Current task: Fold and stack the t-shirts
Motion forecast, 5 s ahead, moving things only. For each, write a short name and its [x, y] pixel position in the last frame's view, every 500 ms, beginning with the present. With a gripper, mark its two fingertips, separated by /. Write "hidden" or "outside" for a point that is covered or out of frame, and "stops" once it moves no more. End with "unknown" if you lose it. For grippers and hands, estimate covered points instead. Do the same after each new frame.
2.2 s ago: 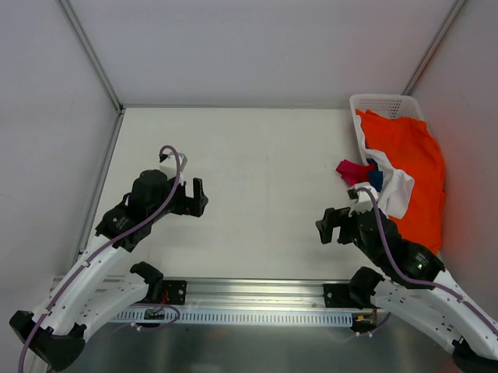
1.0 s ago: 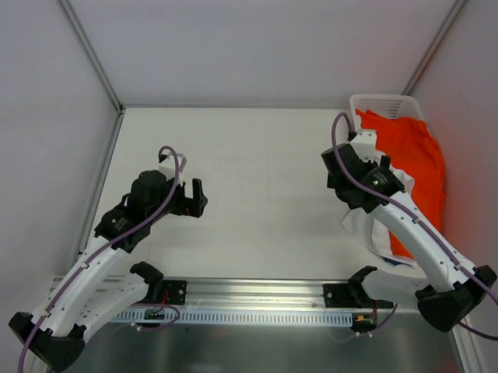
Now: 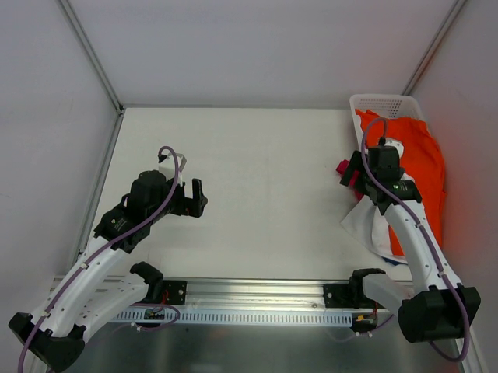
white t-shirt: [380, 204] [380, 204] [380, 204] [380, 201] [361, 183] [302, 169] [248, 198] stops
robot's left gripper: [179, 192]/[206, 199] [179, 192]/[206, 199] [178, 192]/[206, 198] [178, 192]/[206, 198] [178, 192]/[206, 198] [177, 192]/[205, 198] [183, 192]/[210, 200] [208, 194]/[230, 202] [199, 199]/[224, 201] [227, 182]/[253, 188] [247, 159]/[269, 171]
robot's right gripper: [348, 178]/[376, 189] [376, 159]/[404, 173] [390, 172]/[414, 189] [396, 178]/[396, 178] [383, 105]/[383, 105] [303, 101]/[303, 101] [233, 133]/[233, 133] [237, 133]/[237, 133] [222, 166]/[248, 158] [284, 189]/[313, 186] [292, 199]/[321, 197]

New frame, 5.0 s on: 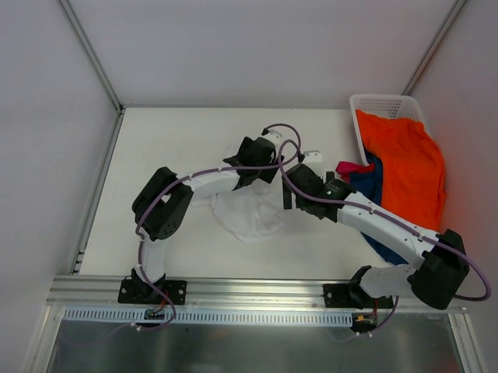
white t-shirt: [250, 199] [250, 199] [250, 199] [250, 199] [250, 199] [250, 199] [250, 199] [250, 198] [249, 198] [244, 198] [224, 205]
robot's left gripper: [247, 159]/[269, 171] [234, 166]/[254, 179] [241, 167]/[261, 181] [244, 165]/[264, 179] [249, 171]/[269, 184] [253, 167]/[272, 180] [254, 174]/[259, 178] [253, 177]/[254, 177] [242, 156]/[243, 156] [203, 129]/[204, 130] [152, 136]/[153, 136]
robot's right gripper: [292, 199]/[321, 197] [293, 200]/[321, 198] [292, 201]/[320, 200] [293, 201]/[322, 200] [296, 202]/[324, 202] [300, 208]/[328, 208] [299, 210]/[326, 209] [296, 212]/[323, 211] [283, 199]/[310, 197] [286, 197]/[314, 194] [283, 194]/[310, 191]

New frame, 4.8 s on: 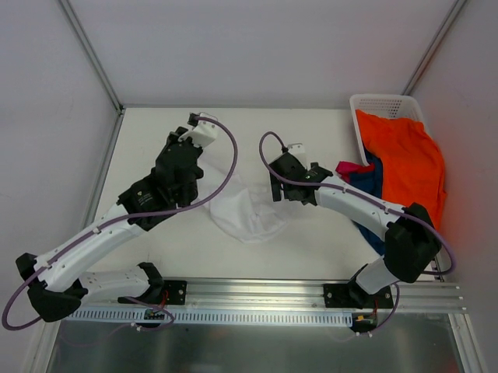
white t-shirt: [240, 199] [193, 216] [177, 236] [177, 245] [176, 246] [176, 246] [194, 237] [248, 209] [264, 217] [266, 221] [267, 222]
robot's left gripper: [170, 135]/[171, 135] [108, 162]/[109, 162] [180, 206]/[180, 206] [185, 221]/[185, 222] [183, 222]/[183, 223] [184, 222]/[185, 223] [182, 218]/[182, 219] [184, 216]/[185, 217] [183, 201]/[192, 212] [154, 186]/[178, 220] [194, 188]/[217, 212]
robot's right gripper: [282, 193]/[310, 189] [287, 201]/[314, 198] [245, 192]/[270, 189] [171, 195]/[192, 194] [184, 228]/[206, 228] [182, 227]/[183, 227] [210, 222]/[210, 222] [307, 167]/[307, 167] [339, 206]/[367, 217] [337, 198]/[365, 209] [278, 177]/[302, 181]

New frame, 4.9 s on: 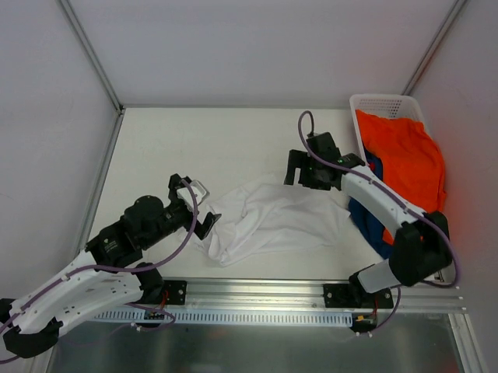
white t-shirt: [267, 222] [267, 222] [265, 222] [264, 221] [251, 226] [252, 235] [255, 238] [257, 239] [257, 239] [257, 239] [258, 227]
robot's left gripper: [198, 187]/[220, 212] [185, 183]/[211, 204] [186, 183]/[211, 203] [186, 183]/[211, 203] [184, 183]/[210, 204] [191, 184]/[215, 205] [220, 151]/[242, 167] [226, 154]/[240, 158] [239, 162]/[251, 163] [265, 181]/[274, 183] [266, 188]/[269, 188]
robot's right gripper: [286, 182]/[311, 186] [270, 178]/[292, 183] [280, 203]/[281, 203] [288, 201]/[288, 201] [298, 254]/[310, 252] [274, 274]/[305, 274] [298, 210]/[329, 216] [308, 222]/[340, 223] stops

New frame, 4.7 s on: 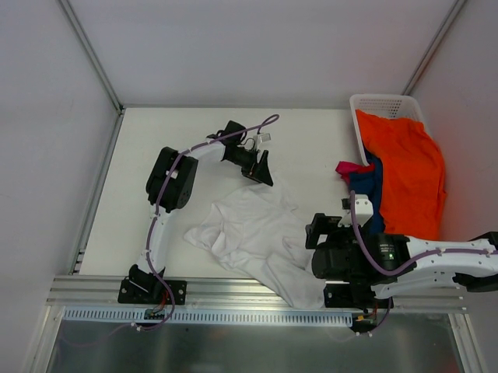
white t-shirt: [257, 239] [258, 217] [260, 195] [252, 161] [240, 165] [236, 170] [236, 171] [236, 171] [236, 171] [241, 168] [253, 175]
robot's left gripper: [265, 184]/[273, 185] [267, 190]/[267, 190] [266, 172]/[266, 172] [254, 121]/[255, 121] [256, 151]/[256, 152] [236, 152]/[237, 153] [225, 144]/[226, 144] [225, 145]/[226, 145] [225, 145]/[226, 146] [225, 144]/[225, 144] [190, 137]/[190, 137]
robot's right gripper: [308, 225]/[340, 225] [307, 226]/[338, 225] [306, 226]/[338, 225] [290, 216]/[323, 215] [291, 183]/[321, 186] [254, 189]/[279, 186] [266, 197]/[291, 195] [259, 183]/[280, 181] [268, 186]/[269, 186] [278, 185]/[278, 185] [332, 147]/[332, 147]

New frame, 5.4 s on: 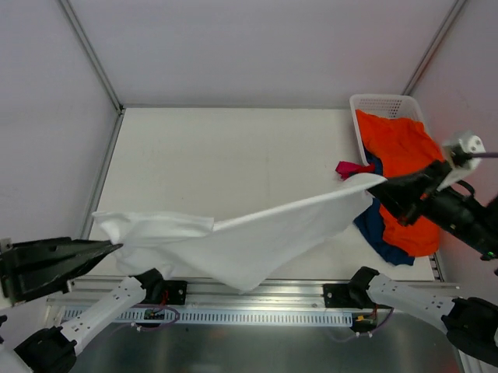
white t-shirt: [237, 237] [249, 276] [248, 263] [253, 243] [253, 212] [247, 194] [247, 194] [247, 194] [248, 194] [251, 194] [260, 200]
robot's left gripper: [120, 240]/[120, 242] [138, 245]/[138, 246] [213, 172]/[214, 173] [219, 159]/[220, 159] [222, 136]/[222, 136] [190, 115]/[208, 127] [169, 88]/[195, 98] [183, 131]/[210, 142] [186, 143]/[214, 156] [181, 143]/[210, 155] [179, 142]/[208, 154]
robot's right gripper: [368, 180]/[368, 180] [384, 236]/[384, 236] [314, 185]/[314, 185] [306, 181]/[306, 181] [311, 156]/[311, 156] [315, 150]/[338, 143] [330, 144]/[356, 137] [307, 185]/[318, 185] [306, 213]/[306, 213] [318, 215]/[318, 215] [325, 221]/[349, 235]

